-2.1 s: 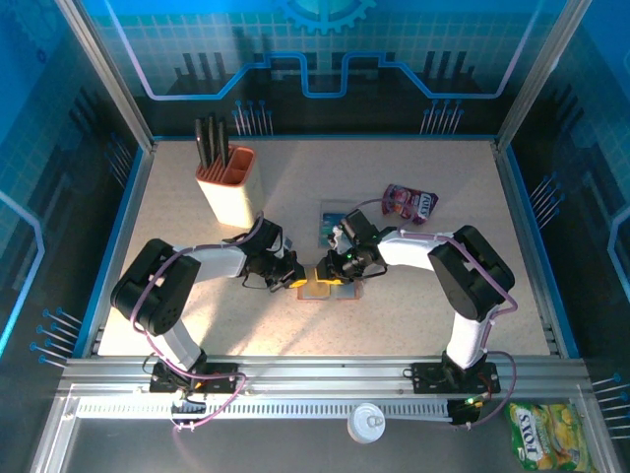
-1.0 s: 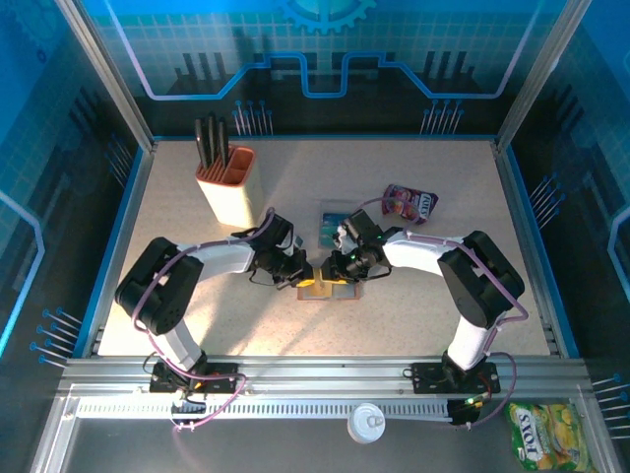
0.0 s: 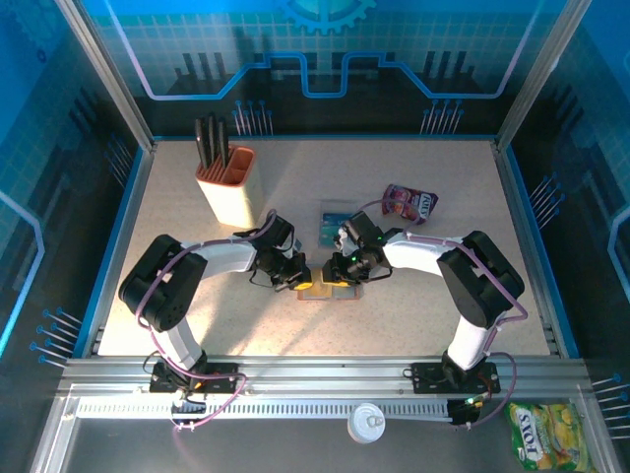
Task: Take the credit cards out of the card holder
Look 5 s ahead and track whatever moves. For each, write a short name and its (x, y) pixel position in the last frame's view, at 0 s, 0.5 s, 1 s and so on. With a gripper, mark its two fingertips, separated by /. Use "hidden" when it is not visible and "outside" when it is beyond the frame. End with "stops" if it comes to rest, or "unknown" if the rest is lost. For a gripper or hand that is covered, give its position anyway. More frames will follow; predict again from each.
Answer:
gold credit card: (318, 283) (318, 283) (318, 283) (318, 283) (323, 280) (331, 275) (339, 264) (348, 239) (346, 218) (345, 203) (343, 205)
robot's left gripper: (310, 285)/(310, 285) (310, 285)/(310, 285) (310, 285)/(310, 285) (310, 285)/(311, 284) (311, 284)/(311, 284) (311, 284)/(311, 284) (312, 280)/(312, 279) (312, 274)/(312, 274) (304, 277)/(305, 276) (300, 275)/(301, 275) (298, 276)/(299, 276)
robot's right gripper: (325, 281)/(333, 283) (325, 281)/(334, 283) (326, 282)/(335, 284) (325, 280)/(331, 281) (329, 279)/(332, 280) (335, 272)/(336, 273) (343, 264)/(343, 264) (353, 238)/(353, 237) (351, 217)/(351, 216) (347, 202)/(347, 201) (345, 203)/(345, 202)

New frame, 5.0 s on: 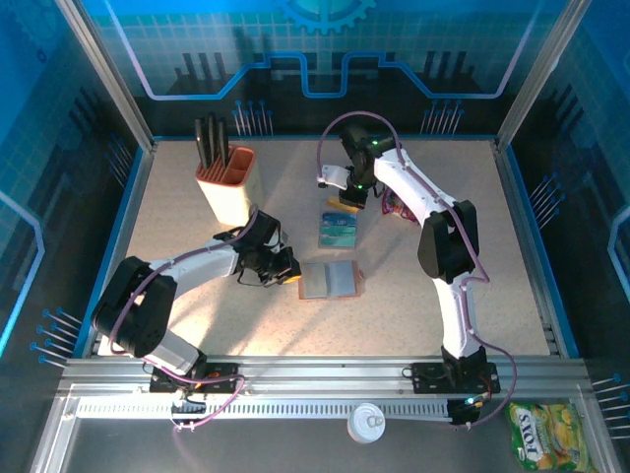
robot's right gripper: (345, 203)/(345, 202) (343, 198)/(344, 197) (342, 203)/(342, 200) (340, 196)/(342, 190) (339, 197)/(342, 188) (339, 199)/(343, 190) (336, 204)/(342, 196) (329, 231)/(337, 227) (316, 258)/(324, 258) (311, 272)/(324, 273) (309, 279)/(320, 280)

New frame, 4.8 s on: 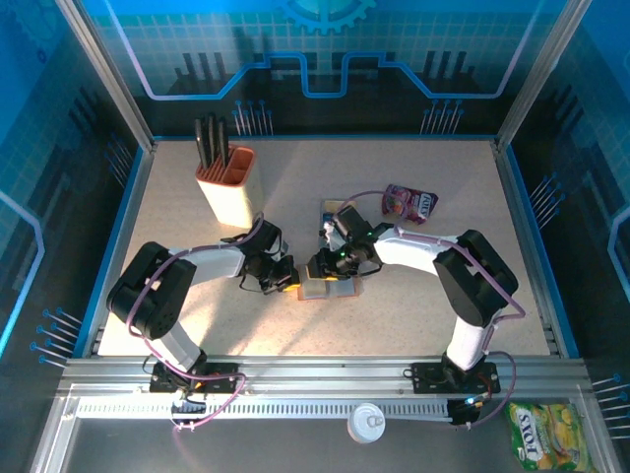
robot's left gripper: (298, 285)/(298, 285) (298, 285)/(298, 285) (297, 285)/(298, 285) (295, 285)/(295, 285) (295, 285)/(295, 285) (294, 285)/(295, 285) (293, 285)/(294, 285) (298, 277)/(300, 276) (307, 274)/(313, 270) stops

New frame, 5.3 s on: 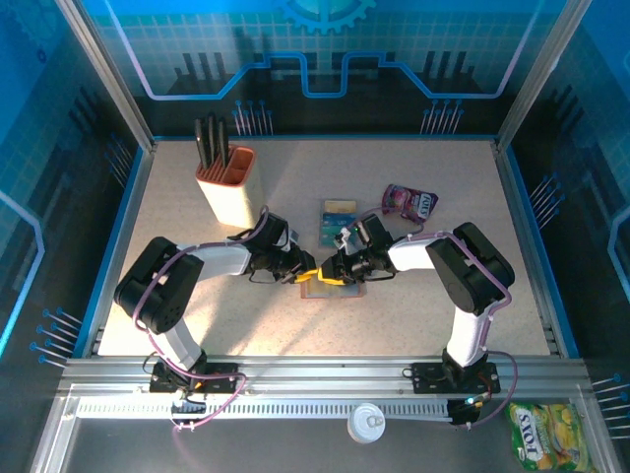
brown card holder with clear sleeves: (332, 280) (332, 280) (338, 279) (344, 279) (349, 278) (341, 279) (332, 279) (323, 280) stops
robot's left gripper: (311, 275)/(316, 271) (312, 276)/(316, 273) (315, 277)/(319, 274) (325, 276)/(328, 274) (323, 283)/(324, 283) (319, 287)/(319, 286) (300, 283)/(300, 283) (293, 280)/(294, 280) (292, 285)/(292, 285) stops
robot's right gripper: (320, 278)/(325, 280) (320, 276)/(325, 279) (327, 264)/(332, 266) (331, 262)/(335, 264) (324, 263)/(327, 267) (327, 259)/(330, 263) (335, 264)/(341, 266) (333, 261)/(339, 263) (310, 272)/(316, 273) (309, 279)/(316, 280) (312, 281)/(318, 281)

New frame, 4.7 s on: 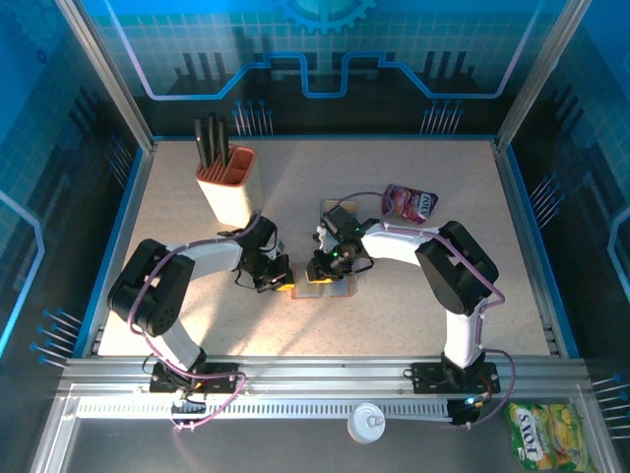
robot's left gripper: (291, 286)/(292, 286) (291, 286)/(291, 285) (288, 284)/(288, 284) (295, 274)/(301, 269) (301, 277)/(306, 273) (302, 276)/(308, 271) (305, 278)/(310, 273) (308, 276)/(311, 273) (309, 274)/(311, 273) (311, 274)/(315, 271) (328, 274)/(333, 270)
robot's right gripper: (310, 281)/(317, 281) (313, 281)/(320, 281) (315, 281)/(321, 282) (316, 281)/(322, 282) (318, 279)/(324, 280) (318, 279)/(323, 280) (318, 279)/(323, 280) (318, 279)/(323, 280) (316, 272)/(321, 273) (320, 263)/(326, 264) (333, 252)/(339, 253)

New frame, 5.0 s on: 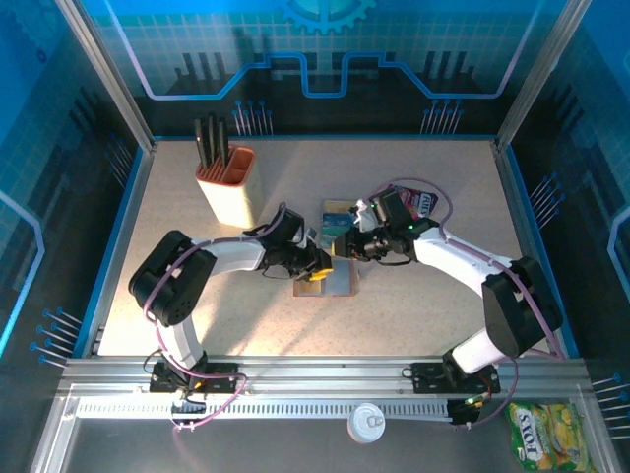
robot's left gripper: (327, 274)/(333, 270) (340, 265)/(348, 260) (329, 265)/(337, 260) (336, 276)/(338, 275) (336, 278)/(338, 277) (328, 259)/(330, 257) (304, 272)/(305, 271) (302, 276)/(302, 276) stops
robot's right gripper: (333, 252)/(339, 253) (341, 253)/(348, 254) (340, 257)/(347, 258) (341, 258)/(348, 260) (341, 258)/(348, 260) (338, 262)/(345, 263) (326, 268)/(333, 269) (321, 273)/(329, 274) (316, 274)/(324, 275) (313, 274)/(320, 276) (311, 276)/(317, 277)

